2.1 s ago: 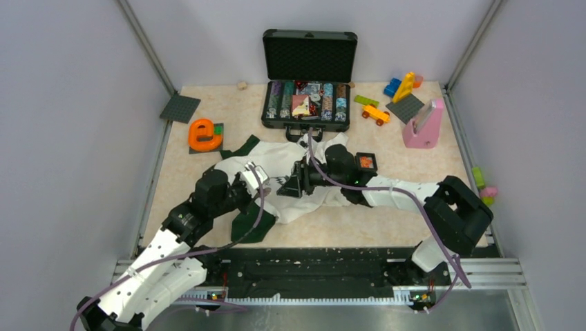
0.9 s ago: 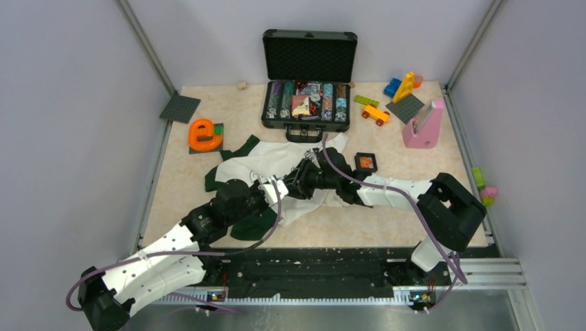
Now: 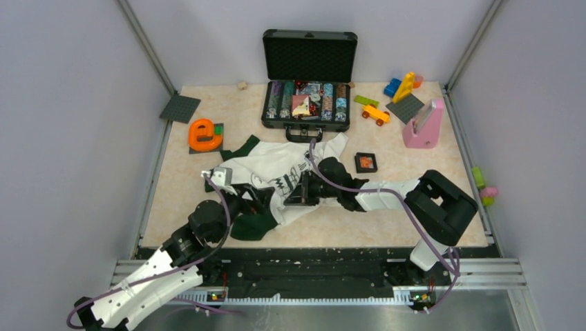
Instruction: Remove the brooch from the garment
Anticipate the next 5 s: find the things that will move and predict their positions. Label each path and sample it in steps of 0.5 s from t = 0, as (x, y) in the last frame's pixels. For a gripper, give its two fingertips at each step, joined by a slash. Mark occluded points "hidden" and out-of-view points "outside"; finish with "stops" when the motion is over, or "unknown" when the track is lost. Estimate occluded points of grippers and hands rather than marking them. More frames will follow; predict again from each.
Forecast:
robot's left gripper: (250, 184)/(273, 188) (255, 189)/(277, 192) (266, 182)/(285, 189) (277, 181)/(290, 187) (280, 185)/(294, 193) (281, 184)/(296, 196) (287, 191)/(299, 206) (289, 192)/(297, 203) (293, 197)/(294, 198) stops
robot's right gripper: (284, 203)/(285, 203) (293, 196)/(293, 196) (295, 187)/(296, 186) (297, 180)/(297, 180) (298, 182)/(298, 181) (296, 186)/(297, 186) (295, 191)/(295, 191) (294, 195)/(294, 195) (292, 199)/(293, 191) (298, 192)/(302, 176) (299, 191)/(301, 176)

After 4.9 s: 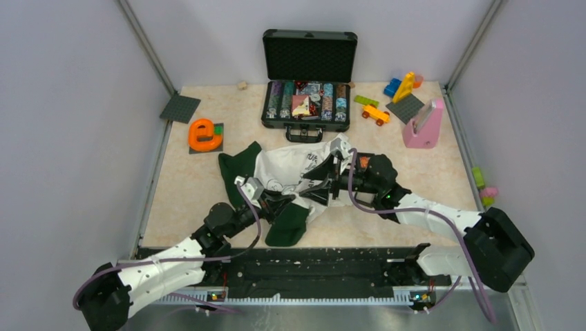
robot's left gripper: (293, 194)/(294, 195) (298, 197)/(298, 198) (290, 187)/(302, 203) (286, 188)/(292, 195) (289, 193)/(294, 200) (294, 197)/(297, 202) (297, 200)/(298, 202) (297, 199)/(297, 199) (289, 191)/(289, 191) (285, 185)/(285, 185) (283, 183)/(283, 183)
robot's right gripper: (299, 192)/(303, 176) (295, 189)/(295, 181) (293, 185)/(293, 185) (298, 189)/(298, 188) (300, 197)/(300, 197) (300, 198)/(300, 198) (300, 199)/(300, 199) (301, 206)/(296, 186) (300, 194)/(301, 179) (295, 184)/(294, 174) (288, 186)/(288, 178)

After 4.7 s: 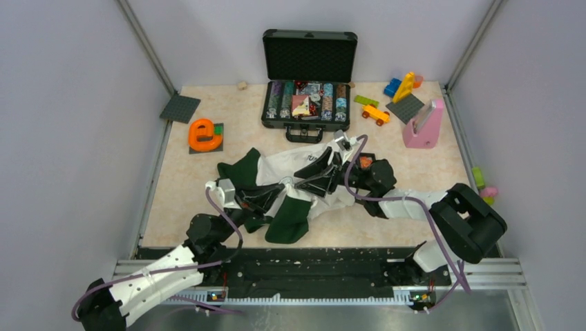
robot's right gripper: (294, 184)/(294, 174) (286, 185)/(285, 178) (286, 183)/(285, 180) (284, 182)/(283, 180) (283, 183)/(283, 181) (284, 184)/(284, 182) (284, 190)/(284, 182) (291, 187)/(292, 179) (289, 186)/(290, 179) stops

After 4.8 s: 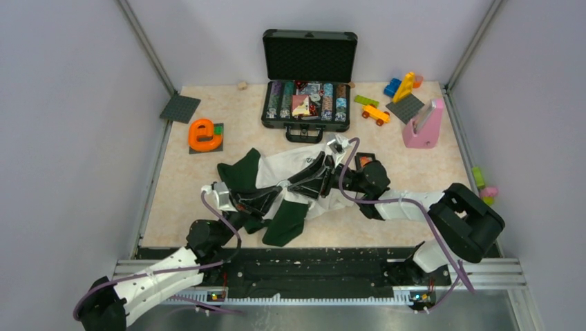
small round pale brooch: (284, 184) (285, 182) (287, 181) (298, 169) stops
robot's left gripper: (281, 186)/(281, 186) (281, 184)/(281, 184) (282, 181)/(282, 181) (273, 163)/(288, 176) (284, 162)/(290, 175) (291, 162)/(295, 172) (294, 163)/(296, 169) stops
robot's right gripper: (288, 187)/(287, 180) (288, 186)/(288, 184) (290, 184)/(289, 183) (304, 171)/(304, 170) (311, 168)/(311, 168) (310, 167)/(310, 166) (309, 169)/(309, 168) (308, 172)/(308, 171) (307, 172)/(307, 171) (307, 172)/(306, 168) (307, 174)/(306, 165)

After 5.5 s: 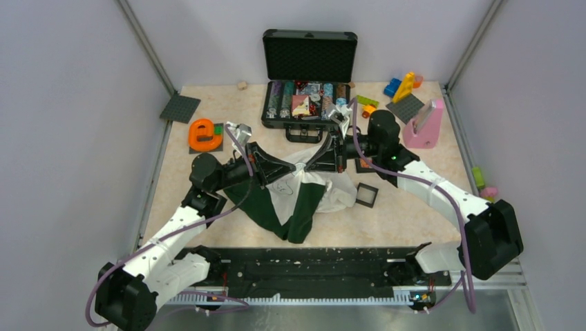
robot's right gripper: (304, 168)/(304, 167) (304, 169)/(304, 169) (304, 171)/(303, 167) (303, 175)/(303, 165) (299, 173)/(299, 167) (298, 175)/(298, 167) (298, 177)/(297, 173) stops

